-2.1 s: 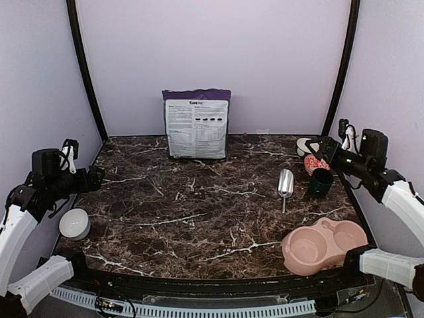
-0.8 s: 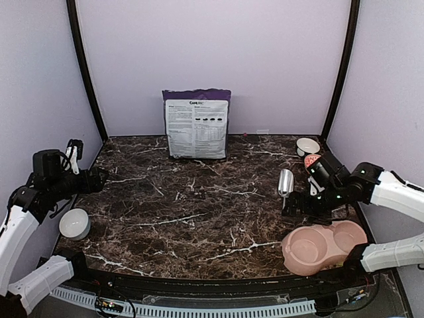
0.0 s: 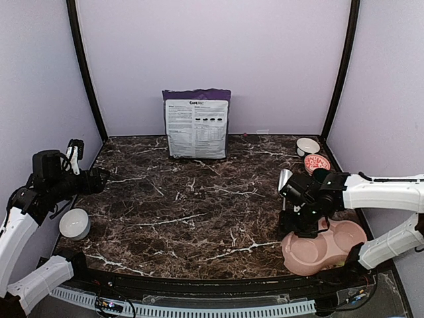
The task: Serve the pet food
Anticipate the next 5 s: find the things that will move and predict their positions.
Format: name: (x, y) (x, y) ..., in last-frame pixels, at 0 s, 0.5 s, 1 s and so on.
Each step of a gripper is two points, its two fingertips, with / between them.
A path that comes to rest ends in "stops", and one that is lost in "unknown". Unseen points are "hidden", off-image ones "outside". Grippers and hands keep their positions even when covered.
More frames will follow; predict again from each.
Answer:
pink double pet bowl: (324, 244) (314, 235) (311, 239) (298, 229) (259, 221) (209, 213) (181, 207) (175, 207) stops
robot's right gripper: (279, 231)/(298, 234) (280, 238)/(284, 239) (277, 241)/(281, 241) (273, 227)/(276, 227) (215, 228)/(218, 227) (176, 233)/(178, 231) (159, 231)/(160, 230) (157, 235)/(161, 231) (152, 214)/(166, 202) (185, 138)/(208, 126) (217, 113)/(238, 108)

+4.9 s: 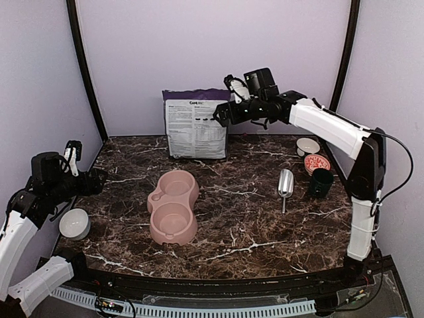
purple and white pet food bag: (197, 124) (197, 124) (197, 124) (198, 127) (199, 133) (209, 141) (215, 149) (218, 154) (219, 156) (219, 156) (222, 159)
robot's right gripper: (215, 115)/(236, 109) (220, 112)/(235, 109) (219, 112)/(226, 111) (224, 110)/(224, 110) (228, 125)/(228, 125) (238, 135)/(238, 135) (241, 148)/(241, 148) (235, 158)/(240, 158) (241, 144)/(262, 136) (239, 143)/(250, 137) (242, 141)/(242, 141)

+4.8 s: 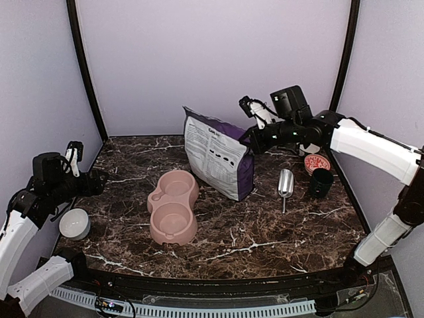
purple and white pet food bag: (219, 156) (226, 162) (226, 169) (224, 173) stops
robot's left gripper: (89, 175)/(108, 175) (90, 176)/(109, 176) (96, 173)/(115, 172) (112, 157)/(126, 150) (149, 145)/(162, 137) (162, 146)/(178, 140) (180, 141)/(196, 136) (192, 135)/(206, 129) (199, 132)/(208, 128) (203, 130)/(205, 129) (206, 135)/(211, 133)
robot's right gripper: (240, 140)/(240, 140) (249, 148)/(249, 148) (240, 157)/(240, 157) (215, 160)/(229, 162) (249, 112)/(266, 118) (284, 164)/(299, 167) (275, 152)/(288, 155) (267, 132)/(279, 136) (268, 140)/(280, 144) stops

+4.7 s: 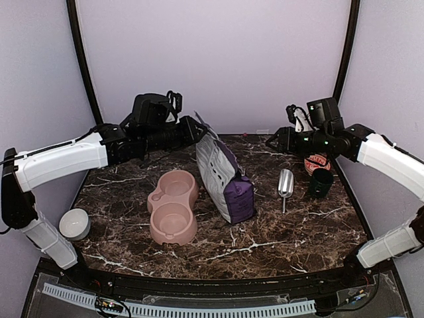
purple and white pet food bag: (224, 174) (225, 174) (225, 174) (226, 174) (226, 174) (226, 174) (226, 174) (226, 174) (225, 173) (228, 173) (233, 176)
robot's left gripper: (202, 132)/(207, 129) (206, 136)/(213, 134) (209, 130)/(217, 126) (210, 134)/(222, 129) (197, 130)/(209, 126) (197, 135)/(208, 131) (202, 135)/(213, 132) (206, 135)/(217, 131) (202, 135)/(215, 131) (211, 143)/(220, 140) (219, 148)/(228, 145)
robot's right gripper: (267, 142)/(278, 146) (266, 143)/(277, 147) (264, 144)/(275, 147) (255, 128)/(264, 132) (240, 113)/(249, 117) (229, 112)/(239, 115) (215, 127)/(224, 129) (219, 129)/(221, 129) (221, 134)/(221, 134) (231, 133)/(231, 133) (242, 142)/(242, 142)

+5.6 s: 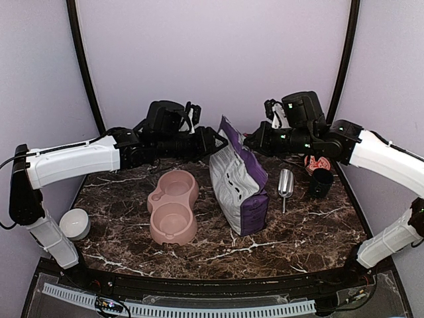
robot's left gripper: (217, 148)/(228, 143) (226, 138)/(236, 132) (229, 142)/(235, 138) (233, 138)/(233, 138) (232, 140)/(232, 140) (235, 141)/(235, 141) (238, 141)/(238, 141) (234, 137)/(234, 137) (234, 136)/(234, 136) (229, 136)/(229, 136) (220, 132)/(220, 132)
robot's right gripper: (245, 141)/(245, 141) (240, 142)/(240, 142) (236, 142)/(236, 142) (237, 142)/(237, 142) (237, 145)/(237, 145) (240, 145)/(240, 145) (243, 145)/(243, 145) (240, 141)/(240, 141) (240, 140)/(240, 140) (243, 140)/(243, 140) (244, 139)/(244, 139)

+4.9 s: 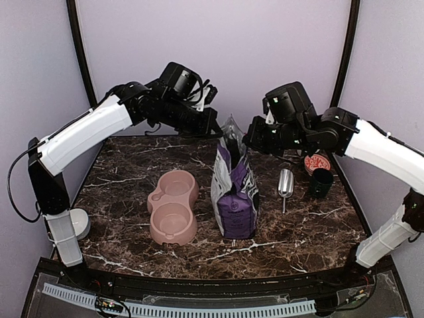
robot's left gripper: (221, 132)/(221, 132) (217, 131)/(224, 130) (209, 134)/(223, 133) (216, 137)/(230, 135) (233, 143)/(234, 143) (238, 147)/(238, 147) (232, 147)/(239, 147) (228, 131)/(245, 132) (227, 132)/(236, 134) (233, 136)/(233, 136) (224, 138)/(224, 138)
robot's right gripper: (244, 139)/(244, 139) (243, 139)/(243, 139) (239, 130)/(250, 135) (232, 137)/(245, 142) (238, 145)/(238, 145) (248, 145)/(248, 145) (246, 143)/(251, 144) (241, 129)/(257, 132) (237, 134)/(247, 135) (241, 135)/(241, 135) (251, 135)/(251, 135)

